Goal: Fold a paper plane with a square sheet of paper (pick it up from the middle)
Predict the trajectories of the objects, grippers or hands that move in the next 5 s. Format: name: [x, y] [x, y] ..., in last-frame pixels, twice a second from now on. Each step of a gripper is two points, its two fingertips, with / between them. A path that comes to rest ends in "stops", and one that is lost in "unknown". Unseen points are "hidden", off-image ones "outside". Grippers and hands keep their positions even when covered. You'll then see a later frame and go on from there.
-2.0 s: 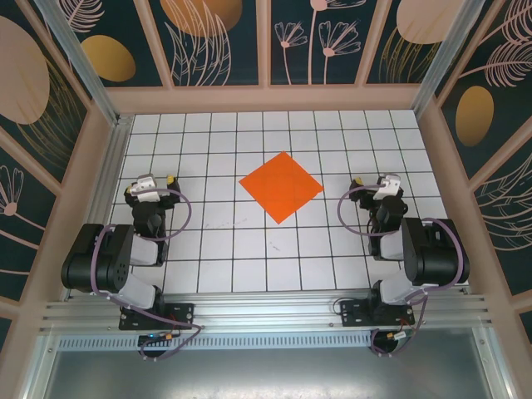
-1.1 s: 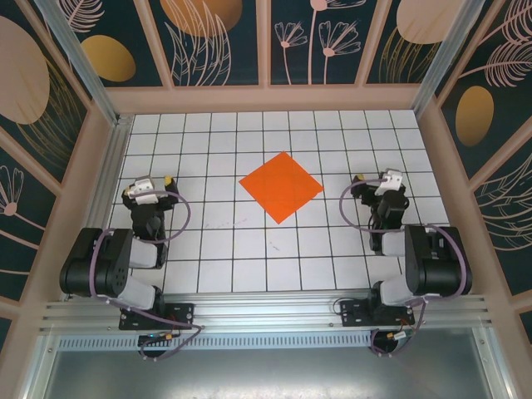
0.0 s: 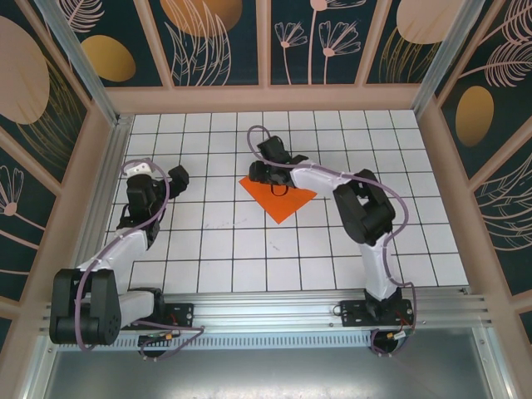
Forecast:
orange square sheet of paper: [281, 186] [281, 186] [285, 204] [286, 208] [286, 208] [282, 197] [279, 191] [277, 188] [273, 184] [275, 186] [277, 189]
robot's left gripper: [156, 181]/[179, 169] [158, 178]/[181, 167] [163, 179]/[186, 168] [197, 187]/[214, 179] [215, 191]/[231, 184] [227, 192]/[242, 185] [248, 193]/[256, 190] [252, 193]/[255, 191] [252, 192]/[255, 191] [251, 192]/[254, 191] [252, 178]/[255, 176]
robot's right gripper: [255, 174]/[268, 175] [238, 181]/[246, 182] [240, 217]/[250, 215] [288, 204]/[309, 213] [299, 203]/[317, 214] [289, 183]/[307, 186] [282, 182]/[303, 185] [279, 181]/[303, 185] [269, 181]/[293, 186] [282, 174]/[306, 180] [282, 169]/[304, 175]

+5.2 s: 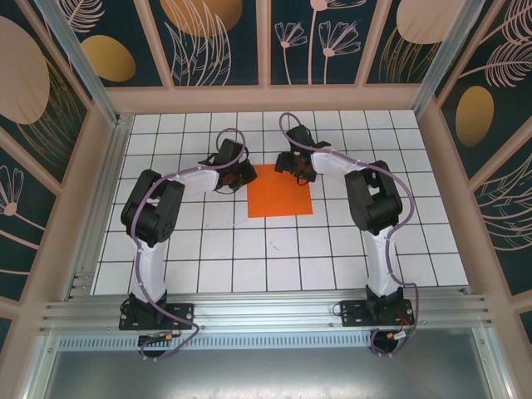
robot's left gripper: [251, 176]/[253, 175] [250, 180]/[251, 179] [250, 180]/[252, 179] [251, 180]/[252, 179] [250, 180]/[252, 178] [250, 172]/[252, 171] [250, 171]/[252, 170] [254, 171]/[255, 170] [254, 171]/[256, 170] [249, 178]/[255, 175] [237, 193]/[250, 183]
robot's right gripper: [282, 168]/[304, 174] [275, 168]/[297, 175] [281, 167]/[303, 173] [294, 181]/[316, 187] [296, 169]/[307, 173] [294, 163]/[306, 167] [283, 163]/[297, 168] [273, 163]/[290, 173] [271, 172]/[286, 178] [275, 178]/[283, 183] [277, 176]/[282, 182]

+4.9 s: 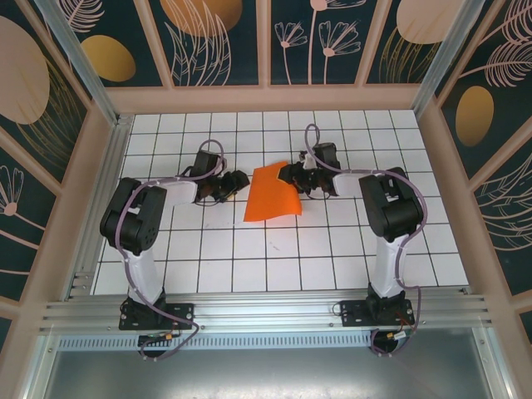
orange square sheet of paper: [273, 193] [273, 175] [269, 168] [269, 171] [268, 172] [268, 170] [271, 168] [274, 151] [263, 169] [252, 186] [250, 194]
robot's left gripper: [236, 192]/[248, 184] [240, 184]/[251, 172] [239, 184]/[251, 174] [235, 184]/[253, 181] [261, 179]/[282, 188] [266, 188]/[269, 190] [270, 181]/[270, 181] [252, 164]/[252, 164] [233, 190]/[233, 190] [225, 188]/[225, 188] [224, 194]/[224, 194]
robot's right gripper: [277, 177]/[282, 182] [274, 157]/[276, 163] [275, 159]/[276, 163] [276, 161]/[278, 165] [276, 163]/[278, 167] [276, 164]/[278, 169] [296, 138]/[303, 154] [312, 139]/[324, 153] [277, 172]/[287, 177] [262, 175]/[270, 179] [274, 165]/[284, 179]

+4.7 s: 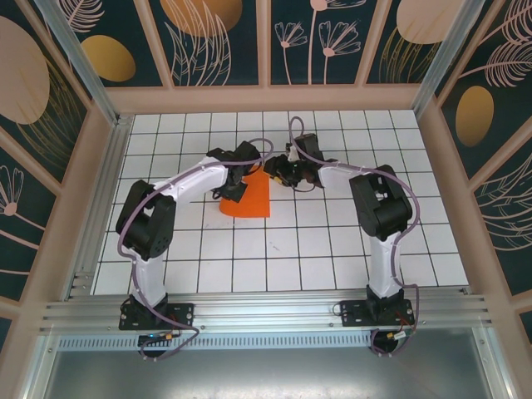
orange square sheet of paper: [248, 193] [251, 194] [254, 195] [258, 199] [263, 204] [268, 210] [271, 214] [271, 215] [265, 213] stops
robot's left gripper: [225, 193]/[225, 193] [229, 191]/[229, 191] [235, 190]/[235, 190] [235, 189]/[236, 190] [242, 170]/[263, 179] [247, 188]/[266, 192] [254, 205]/[267, 207] [256, 209]/[263, 210] [247, 210]/[254, 209] [244, 207]/[251, 206] [249, 211]/[257, 211]
robot's right gripper: [264, 170]/[271, 176] [270, 160]/[279, 178] [262, 156]/[270, 174] [266, 165]/[267, 166] [280, 170]/[280, 170] [285, 185]/[285, 185] [285, 191]/[285, 191] [283, 182]/[291, 184] [286, 188]/[294, 191] [281, 194]/[283, 195] [281, 200]/[281, 200]

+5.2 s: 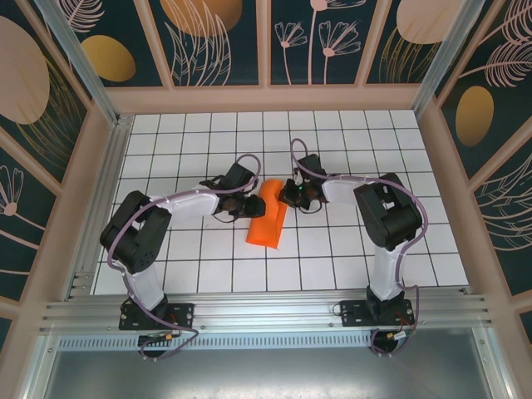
robot's left gripper: [253, 212]/[262, 211] [249, 215]/[258, 215] [252, 216]/[261, 216] [257, 216]/[268, 217] [258, 220]/[268, 222] [257, 219]/[267, 221] [257, 219]/[268, 221] [265, 213]/[276, 215] [264, 217]/[274, 218] stops
robot's right gripper: [280, 200]/[281, 200] [287, 189]/[291, 192] [289, 198]/[289, 198] [288, 198]/[288, 198] [283, 197]/[283, 197] [289, 189]/[292, 191] [284, 205]/[287, 206] [285, 206]/[286, 206] [285, 205]/[287, 206] [283, 201]/[289, 204] [278, 197]/[285, 201]

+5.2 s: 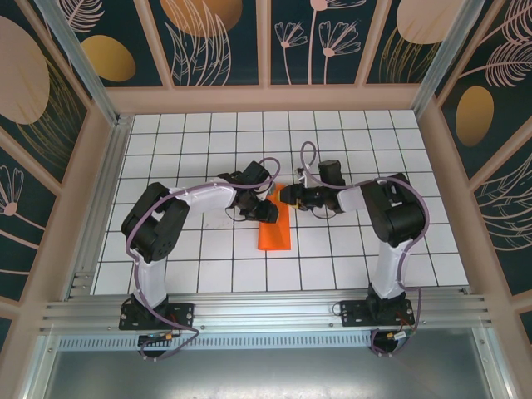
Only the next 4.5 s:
robot's left gripper: [264, 219]/[274, 220] [264, 219]/[274, 220] [261, 210]/[277, 212] [256, 214]/[270, 214] [256, 214]/[270, 209] [261, 212]/[270, 205] [261, 214]/[267, 211] stops
robot's right gripper: [276, 198]/[283, 201] [278, 202]/[279, 202] [285, 206]/[285, 206] [286, 203]/[287, 203] [286, 203]/[287, 203] [286, 204]/[287, 204] [286, 204]/[287, 204] [286, 204]/[287, 204] [284, 202]/[287, 203] [292, 192]/[299, 195]

